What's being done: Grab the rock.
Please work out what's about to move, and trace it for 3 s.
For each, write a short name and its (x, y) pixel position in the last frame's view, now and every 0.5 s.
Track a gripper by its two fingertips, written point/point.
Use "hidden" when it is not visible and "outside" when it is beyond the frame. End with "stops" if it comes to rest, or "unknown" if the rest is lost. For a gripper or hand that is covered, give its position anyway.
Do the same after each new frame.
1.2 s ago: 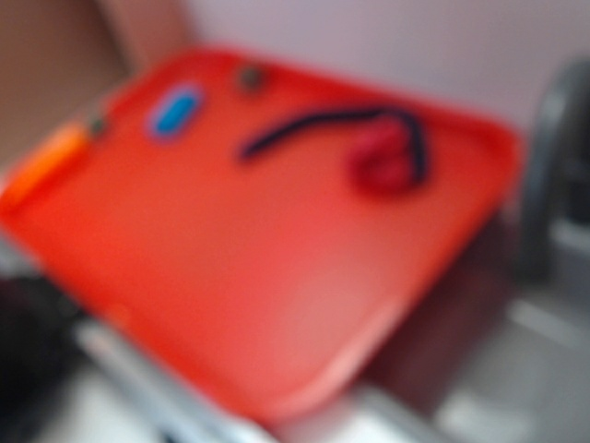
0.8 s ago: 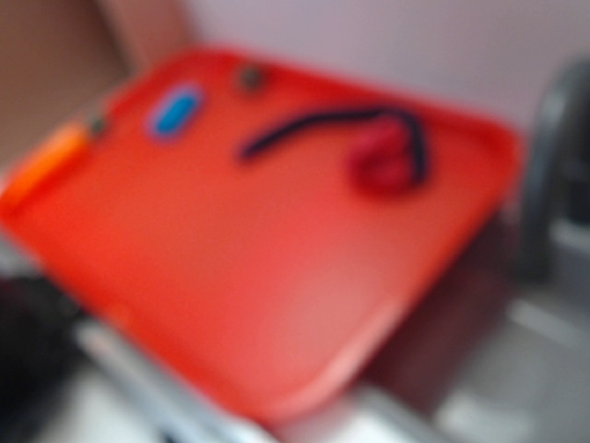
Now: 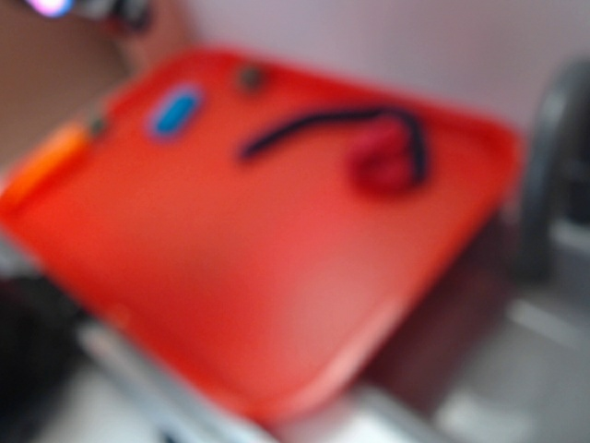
black robot gripper: (39, 4)/(135, 20) (105, 23)/(201, 39) (157, 47)/(241, 65) (191, 58)/(257, 76) (217, 67)/(265, 81) (227, 72)/(253, 80) (201, 70)/(230, 78)

